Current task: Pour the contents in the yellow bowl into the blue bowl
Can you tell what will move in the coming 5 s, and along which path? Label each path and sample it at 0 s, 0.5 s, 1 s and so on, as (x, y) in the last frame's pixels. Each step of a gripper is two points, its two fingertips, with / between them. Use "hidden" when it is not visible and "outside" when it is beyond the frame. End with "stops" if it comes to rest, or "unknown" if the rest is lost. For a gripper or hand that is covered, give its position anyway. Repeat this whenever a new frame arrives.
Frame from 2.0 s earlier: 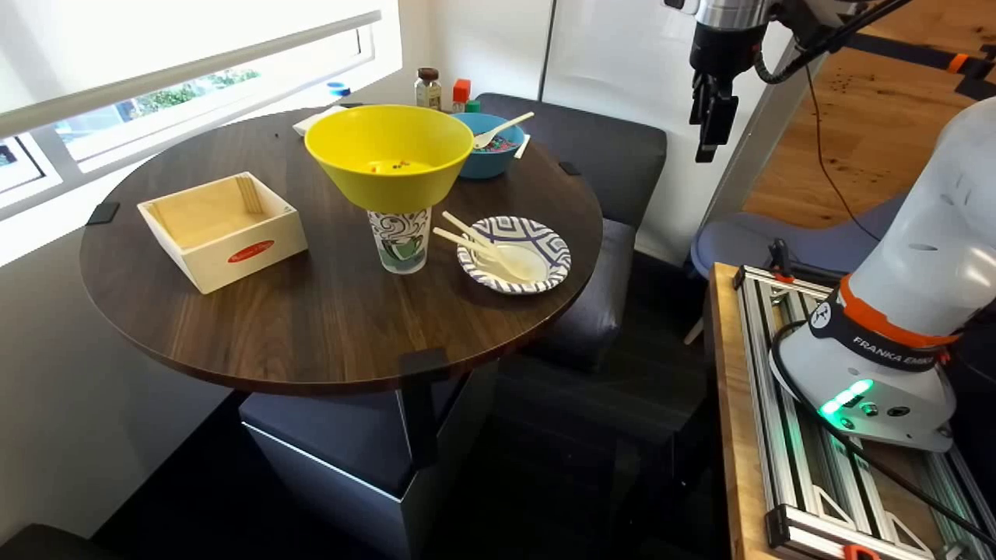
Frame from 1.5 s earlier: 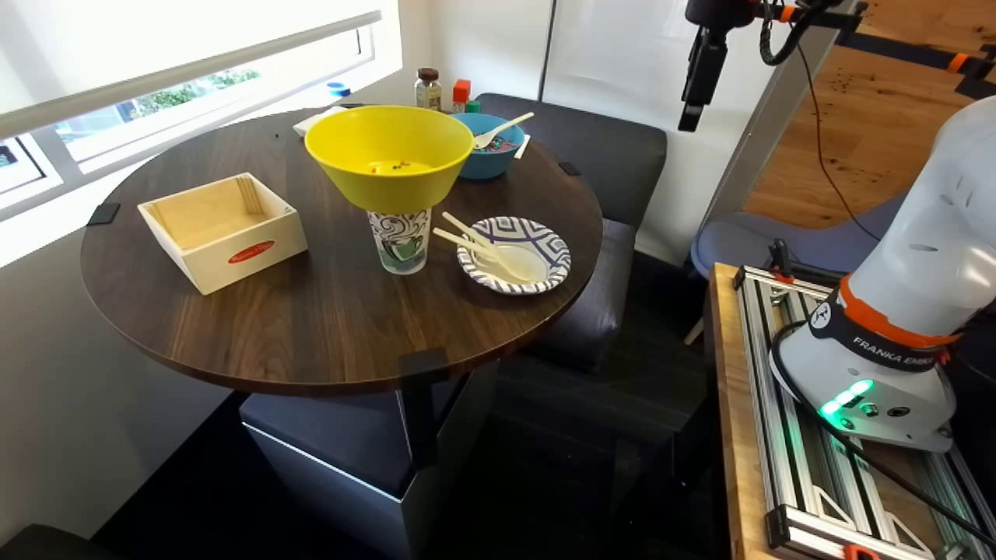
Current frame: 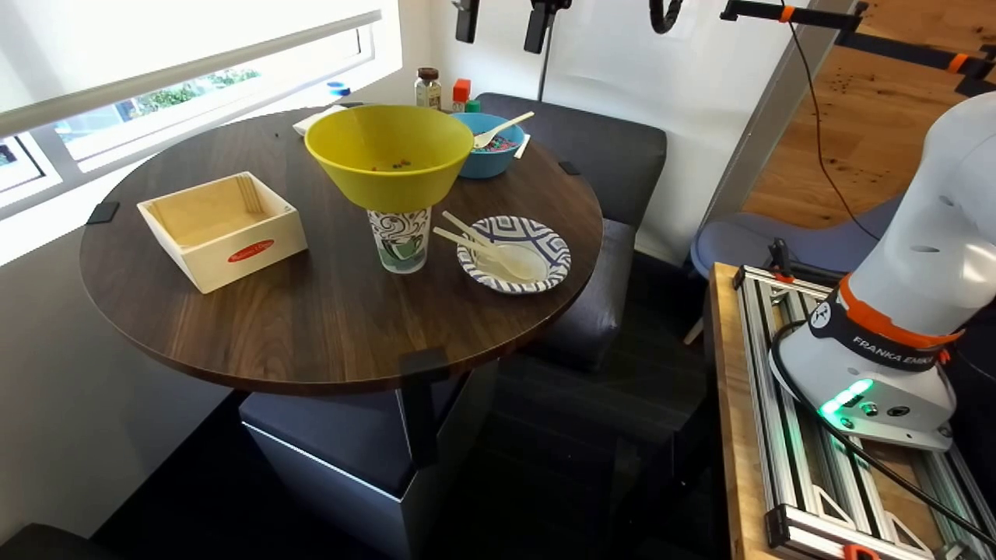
yellow bowl: (389, 157) (389, 157) (389, 157) (389, 157) (387, 157) (389, 152) (406, 131) (428, 103) (456, 81) (497, 74) (538, 68)
gripper: (531, 53)/(470, 45) (499, 97)/(435, 90) (478, 122)/(422, 113) (477, 138)/(431, 130) (462, 145)/(446, 143) (457, 139)/(454, 139) (454, 126)/(451, 125) (457, 108)/(453, 106) (531, 82)/(527, 80) (574, 39)/(571, 37) (602, 56)/(598, 55)

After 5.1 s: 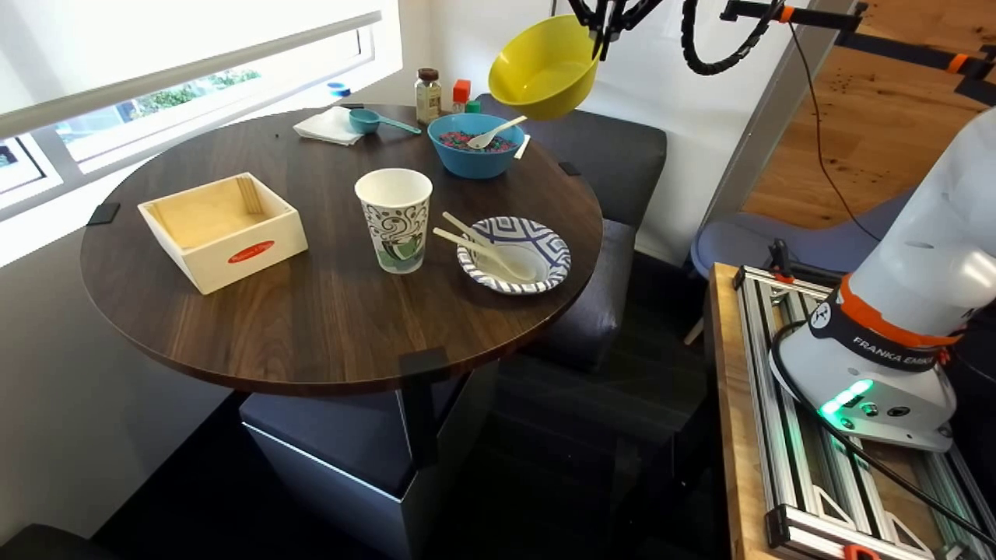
yellow bowl: (543, 67) (545, 55) (532, 40) (527, 33) (523, 31) (512, 27) (503, 26) (493, 24) (482, 21) (466, 20) (394, 45)
gripper: (600, 56)/(597, 56) (600, 44)/(596, 44) (584, 21)/(580, 22) (572, 10)/(569, 10) (574, 5)/(570, 6) outside outside outside outside outside (458, 25)/(453, 25)

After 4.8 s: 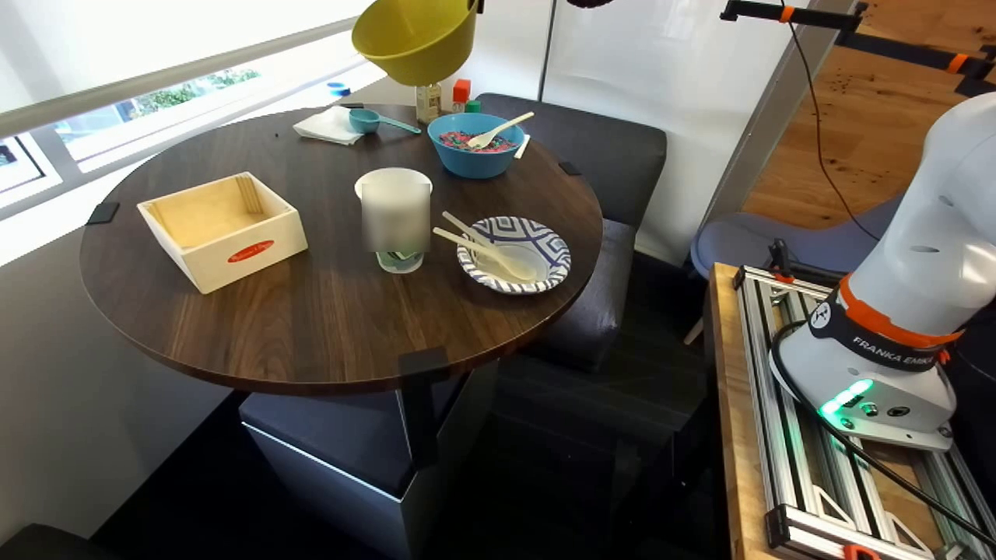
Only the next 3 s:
yellow bowl: (414, 34) (380, 50) (355, 85) (331, 131) (330, 139) (329, 146) (328, 152)
gripper: (479, 11)/(475, 11) (453, 28)/(449, 27) (392, 84)/(388, 82) (387, 135)/(384, 134) (385, 141)/(382, 140) (384, 151)/(380, 149) (423, 116)/(386, 102)

